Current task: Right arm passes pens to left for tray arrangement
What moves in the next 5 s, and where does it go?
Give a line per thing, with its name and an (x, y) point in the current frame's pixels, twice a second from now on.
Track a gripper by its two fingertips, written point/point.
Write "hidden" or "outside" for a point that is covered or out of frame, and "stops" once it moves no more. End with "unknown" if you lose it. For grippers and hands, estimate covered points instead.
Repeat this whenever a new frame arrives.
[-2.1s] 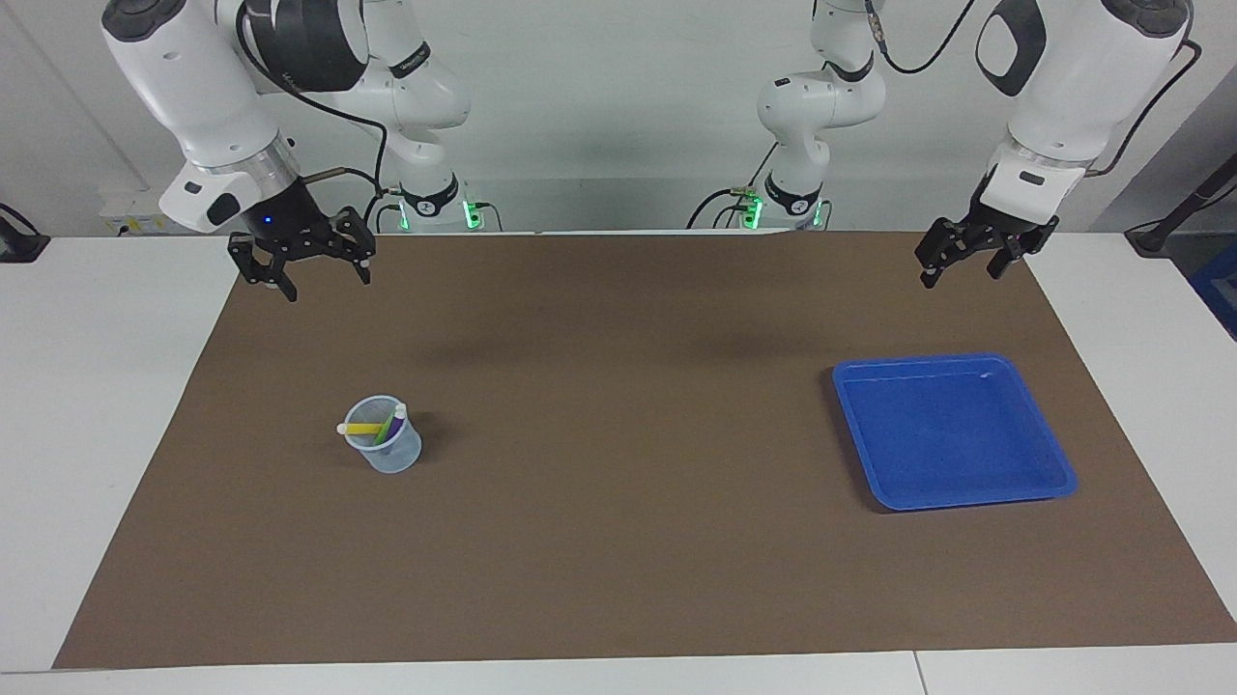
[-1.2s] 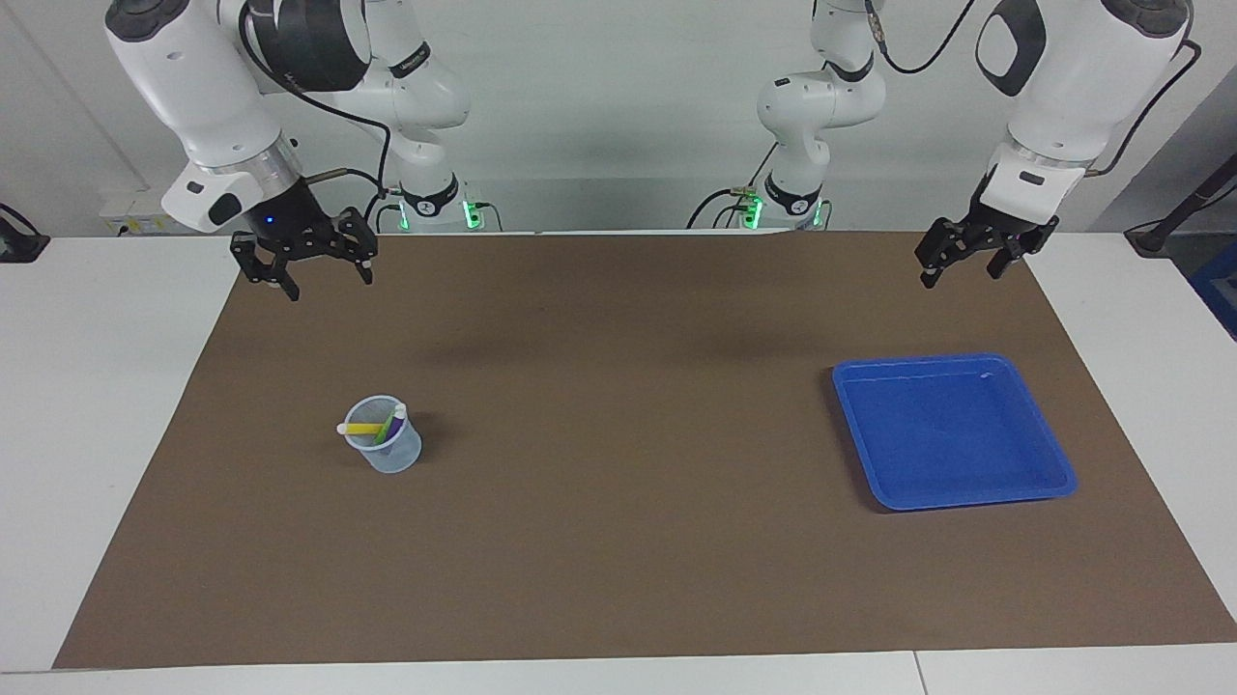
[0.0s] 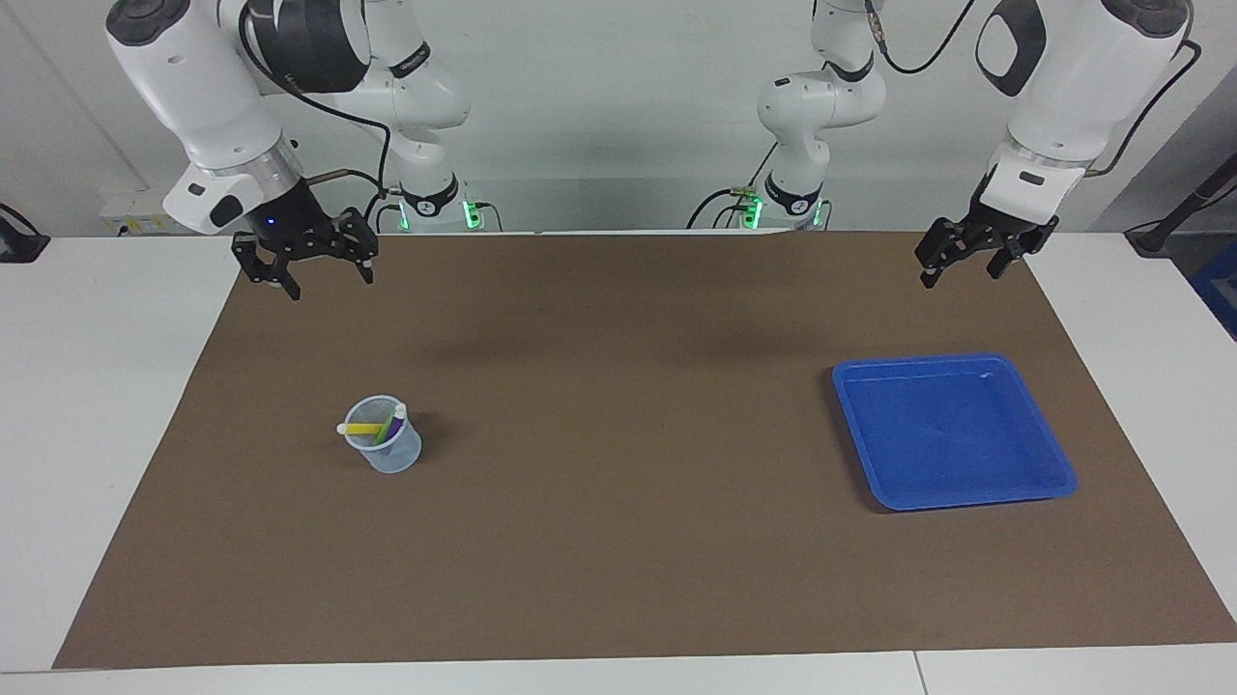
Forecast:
robot's right gripper: (300, 295)/(368, 280) (302, 289)/(368, 274) (292, 291)/(361, 278) (311, 338)/(379, 323) (311, 381)/(375, 366) (372, 402)/(433, 388) (377, 430)/(432, 418) (378, 427)/(417, 420) (381, 425)/(409, 420) (383, 425)/(404, 421) (376, 425)/(393, 422)

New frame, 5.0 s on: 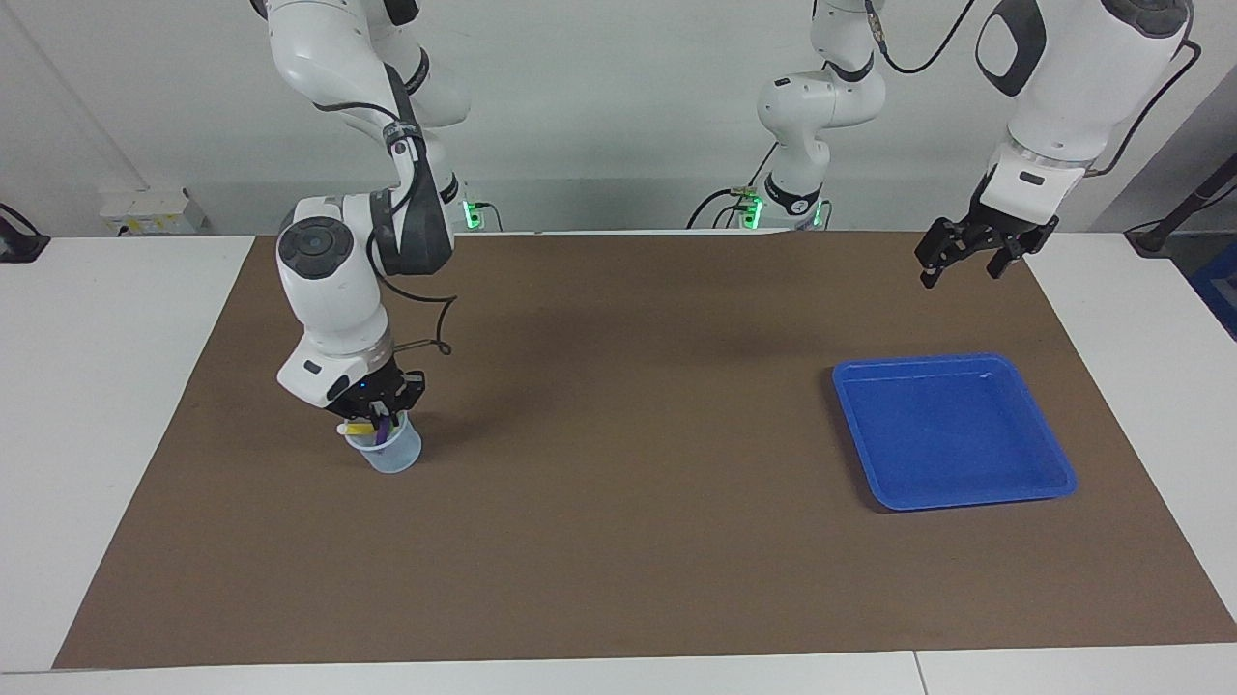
purple pen: (383, 432) (382, 430) (376, 425) (369, 405) (376, 367) (402, 342) (486, 334) (618, 326) (689, 323) (723, 324) (721, 324)
robot's left gripper: (931, 283)/(992, 273) (931, 283)/(992, 273) (931, 283)/(992, 273) (932, 282)/(993, 272) (917, 271)/(975, 264) (896, 264)/(952, 260) (847, 264)/(874, 249) (810, 283)/(814, 258) (764, 308)/(758, 276) (766, 333)/(757, 301) (727, 338)/(722, 309)
robot's right gripper: (376, 425)/(393, 422) (376, 423)/(388, 421) (366, 422)/(378, 419) (354, 391)/(366, 390) (354, 345)/(366, 342) (384, 314)/(395, 311) (498, 303)/(509, 301) (586, 301)/(594, 301) (685, 298)/(693, 298) (695, 299)/(703, 299) (695, 299)/(703, 300)

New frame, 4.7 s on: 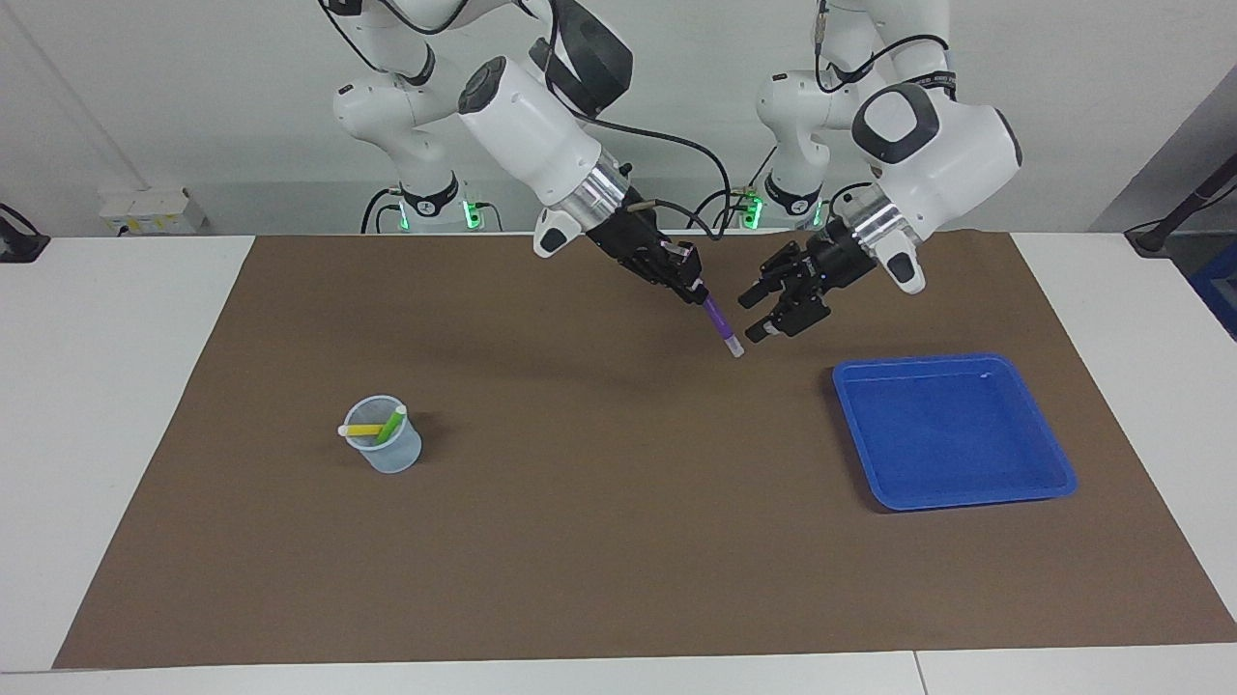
purple pen: (721, 324) (721, 324) (723, 316) (740, 318) (782, 327) (882, 355) (932, 381) (976, 409) (998, 425) stops
robot's left gripper: (759, 336)/(750, 305) (723, 338)/(718, 309) (715, 330)/(713, 320) (715, 328)/(713, 321) (755, 336)/(759, 332) (868, 362)/(877, 361) (957, 400)/(967, 399) (987, 424)/(996, 422) (988, 427)/(998, 426) (990, 437)/(999, 436) (995, 438)/(1004, 436)
robot's right gripper: (695, 299)/(703, 300) (695, 299)/(703, 300) (695, 299)/(703, 300) (696, 300)/(700, 300) (654, 303)/(692, 308) (512, 323)/(564, 321) (368, 318)/(429, 313) (312, 304)/(376, 306) (308, 296)/(375, 298) (306, 287)/(374, 287) (306, 287)/(374, 286)

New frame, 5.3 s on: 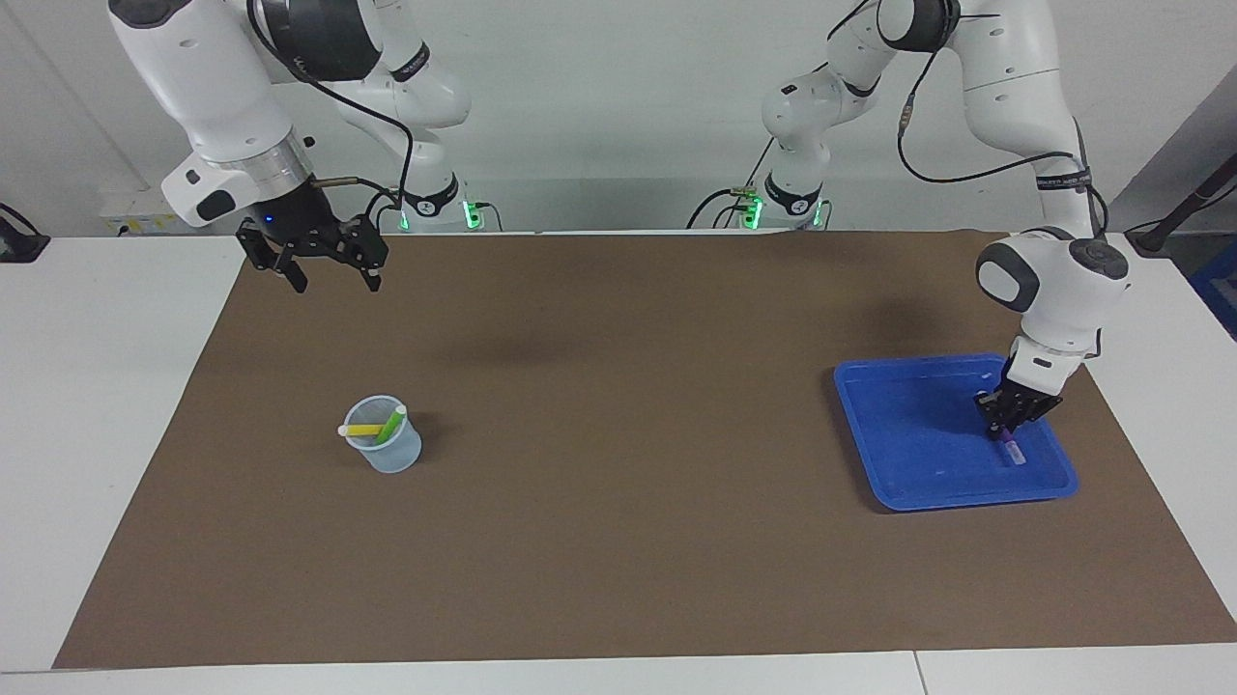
robot's left gripper: (995, 438)/(1004, 436) (991, 438)/(1009, 435) (986, 439)/(1014, 435) (991, 442)/(1043, 436) (1003, 443)/(1057, 437) (995, 446)/(1051, 440) (994, 435)/(1048, 428) (975, 415)/(1023, 403) (955, 413)/(1000, 398) stops
robot's right gripper: (306, 287)/(374, 286) (307, 287)/(375, 283) (331, 305)/(398, 296) (377, 383)/(439, 370) (371, 400)/(424, 383) (376, 407)/(420, 392) (384, 411)/(413, 400) (387, 411)/(411, 402) stops

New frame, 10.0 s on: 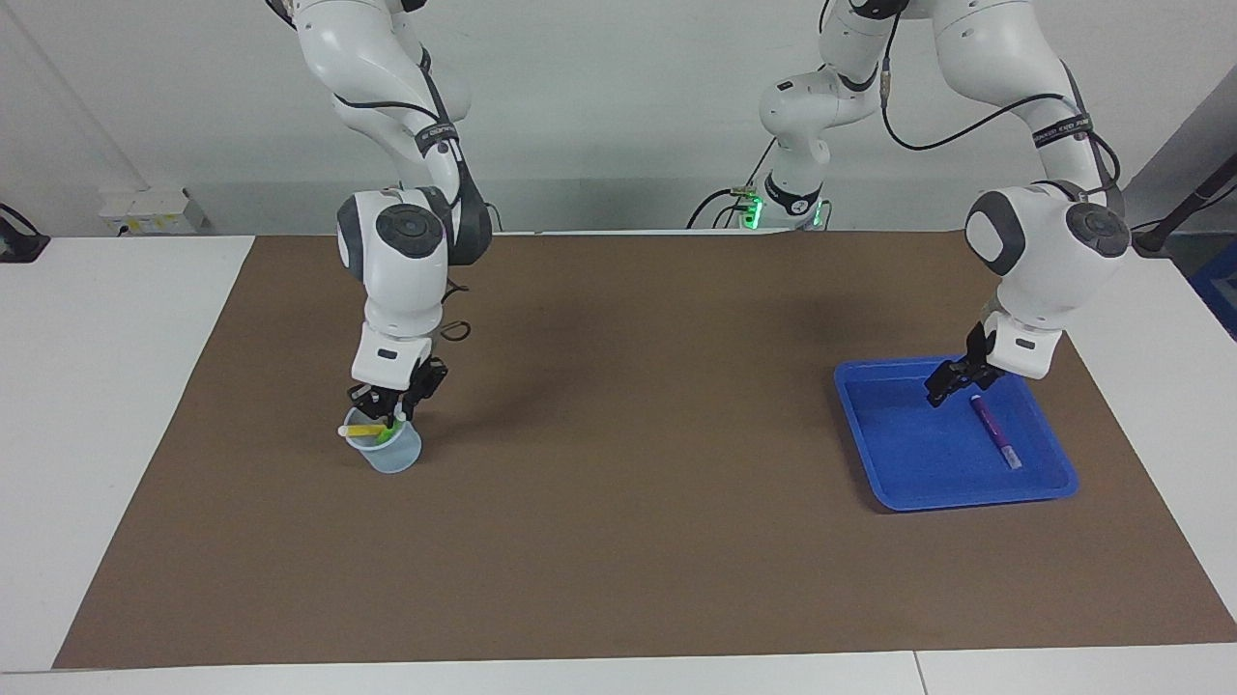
green pen: (390, 434) (389, 434) (385, 434) (377, 431) (374, 402) (373, 368) (422, 341) (534, 336) (624, 332) (680, 333) (715, 332)
robot's left gripper: (936, 404)/(980, 387) (937, 404)/(981, 388) (936, 404)/(980, 388) (935, 404)/(980, 388) (925, 397)/(968, 381) (914, 384)/(953, 368) (875, 360)/(899, 341) (829, 349)/(837, 315) (820, 354)/(816, 313) (776, 355)/(767, 309) (762, 355)/(754, 310)
robot's right gripper: (388, 425)/(405, 418) (389, 425)/(404, 419) (388, 425)/(400, 421) (380, 423)/(391, 418) (346, 383)/(360, 379) (355, 358)/(369, 354) (405, 317)/(418, 313) (518, 314)/(529, 312) (601, 312)/(610, 312) (676, 314)/(685, 315) (688, 312)/(697, 314)

